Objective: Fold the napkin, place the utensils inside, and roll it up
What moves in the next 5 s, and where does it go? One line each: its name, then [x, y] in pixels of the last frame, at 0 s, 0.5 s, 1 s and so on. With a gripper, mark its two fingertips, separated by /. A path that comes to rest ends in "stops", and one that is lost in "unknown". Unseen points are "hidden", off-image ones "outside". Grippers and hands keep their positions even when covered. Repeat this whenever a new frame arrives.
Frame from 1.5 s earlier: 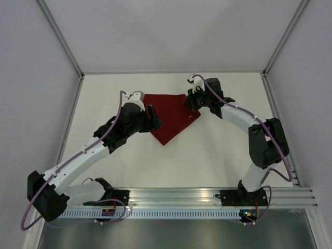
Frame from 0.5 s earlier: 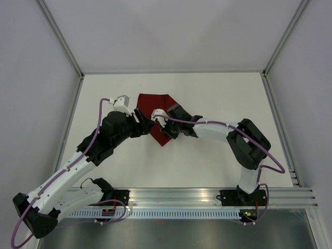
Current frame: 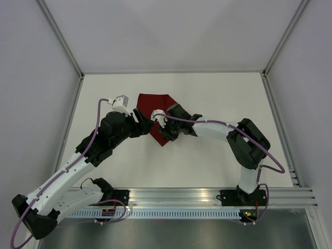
dark red napkin: [163, 118] [163, 118] [163, 118] [163, 118] [163, 118] [163, 118] [166, 118] [169, 119] stops
robot's left gripper: [142, 124]/[153, 122] [142, 124]/[153, 121] [141, 121]/[152, 119] [133, 116]/[142, 112] [133, 122]/[135, 121] [137, 125]/[137, 125] [142, 118]/[143, 118] [151, 113]/[153, 112] [147, 111]/[153, 109] [135, 98]/[143, 95] [129, 102]/[138, 99]
robot's right gripper: [164, 138]/[166, 134] [161, 142]/[162, 139] [159, 135]/[160, 133] [175, 104]/[178, 102] [188, 109]/[192, 107] [190, 111]/[193, 109] [193, 120]/[196, 118] [192, 133]/[195, 130] [198, 130]/[201, 127] [190, 124]/[195, 115] [178, 139]/[181, 128]

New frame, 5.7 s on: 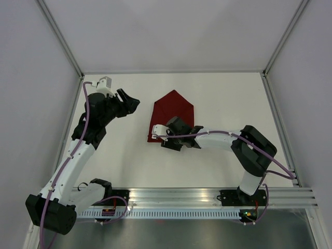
dark red napkin: [172, 120] [172, 120] [171, 120] [174, 121] [178, 122] [183, 123] [185, 125] stops
robot's left gripper: [129, 103]/[138, 101] [130, 106]/[140, 104] [132, 108]/[141, 106] [142, 115]/[151, 115] [148, 123]/[156, 126] [164, 133]/[172, 142] [175, 138]/[179, 149] [179, 136]/[182, 146] [183, 143]/[184, 144] [186, 145]/[186, 145] [187, 145]/[187, 146]
robot's right gripper: [172, 145]/[174, 135] [172, 142]/[174, 135] [172, 139]/[172, 137] [174, 139]/[174, 138] [179, 141]/[180, 140] [182, 144]/[183, 143] [184, 145]/[184, 144] [185, 146]/[186, 145] [187, 145]/[187, 145] [188, 146]/[189, 143] [195, 132]/[198, 129]

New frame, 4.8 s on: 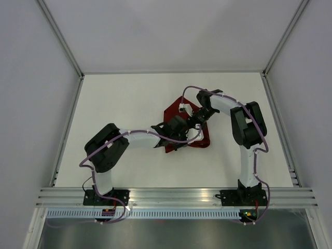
dark red napkin: [186, 126] [187, 127] [185, 126] [184, 126] [183, 128] [181, 128] [181, 128] [182, 127] [185, 129] [188, 132] [190, 133]
robot's left gripper: [186, 145]/[186, 146] [188, 145]/[188, 145] [186, 143]/[187, 144] [187, 144]/[187, 144] [187, 145]/[187, 145] [185, 145]/[185, 145] [184, 144]/[185, 144] [177, 130]/[179, 130] [165, 123]/[169, 125] [179, 141]/[184, 148] [185, 152]/[188, 160]
robot's right gripper: [191, 139]/[193, 136] [201, 130]/[204, 126] [203, 137]/[206, 130] [192, 147]/[192, 137] [190, 148]/[189, 138] [187, 144]/[187, 141] [187, 145]/[187, 142] [187, 144]/[187, 142] [191, 149]/[190, 148] [194, 151]/[193, 150] [194, 152]/[194, 151]

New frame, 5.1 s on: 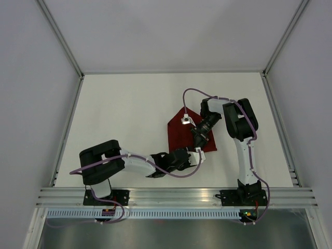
dark red napkin: [190, 133] [191, 133] [194, 134] [196, 134] [195, 133] [194, 133] [193, 133] [192, 133] [191, 133] [193, 132] [197, 132]
robot's left gripper: [186, 151]/[189, 159] [188, 153]/[189, 154] [191, 152]/[191, 153] [193, 151]/[194, 152] [193, 149]/[194, 149] [192, 147]/[193, 147] [192, 147]/[193, 147] [192, 147]/[192, 147] [191, 147]/[191, 147] [187, 137]/[190, 138] [174, 125]/[178, 126]
robot's right gripper: [194, 152]/[194, 151] [195, 152]/[195, 151] [197, 150]/[197, 148] [197, 131]/[200, 126] [213, 121]/[217, 115] [209, 142]/[212, 131] [201, 151]/[200, 139] [198, 150]/[197, 139] [196, 145]/[195, 141] [196, 146]/[195, 143] [199, 146]/[198, 143]

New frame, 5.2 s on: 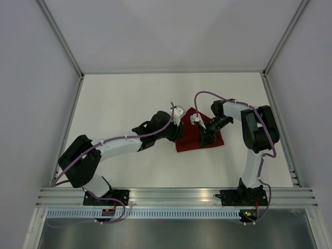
dark red napkin: [198, 132] [200, 137] [201, 137] [201, 137] [203, 138] [205, 140] [203, 143] [201, 145] stops
robot's left gripper: [179, 130]/[184, 134] [195, 144]/[197, 151] [195, 150]/[197, 159] [197, 150]/[197, 152] [199, 150]/[199, 151] [199, 152]/[200, 153] [196, 154]/[197, 154] [196, 156]/[196, 156] [195, 154]/[196, 155] [187, 137]/[189, 139] [192, 145]/[194, 150]
robot's right gripper: [199, 147]/[199, 145] [202, 152]/[201, 151] [202, 152]/[201, 151] [202, 151]/[201, 150] [204, 150]/[203, 146] [207, 135]/[209, 127] [213, 147]/[215, 136] [205, 159]/[205, 146] [203, 157]/[203, 154] [201, 154]/[201, 152] [201, 152]/[201, 152]

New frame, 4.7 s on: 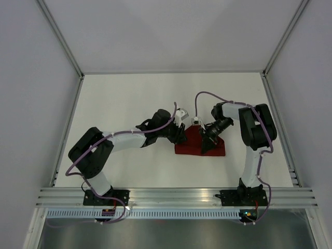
robot's left gripper: [185, 137]/[187, 139] [196, 148]/[198, 154] [197, 148]/[198, 154] [200, 151]/[200, 151] [202, 149]/[202, 149] [202, 148]/[202, 148] [202, 151]/[202, 151] [201, 153]/[201, 153] [196, 149]/[199, 150] [184, 136]/[187, 138] [186, 137]/[190, 144]
robot's right gripper: [201, 152]/[201, 151] [201, 152]/[201, 152] [202, 152]/[201, 152] [204, 152]/[203, 151] [206, 140]/[208, 133] [213, 138]/[217, 129] [206, 157]/[209, 144] [205, 156]/[206, 149] [202, 153]/[203, 150] [200, 151]/[201, 148] [201, 149]/[201, 147]

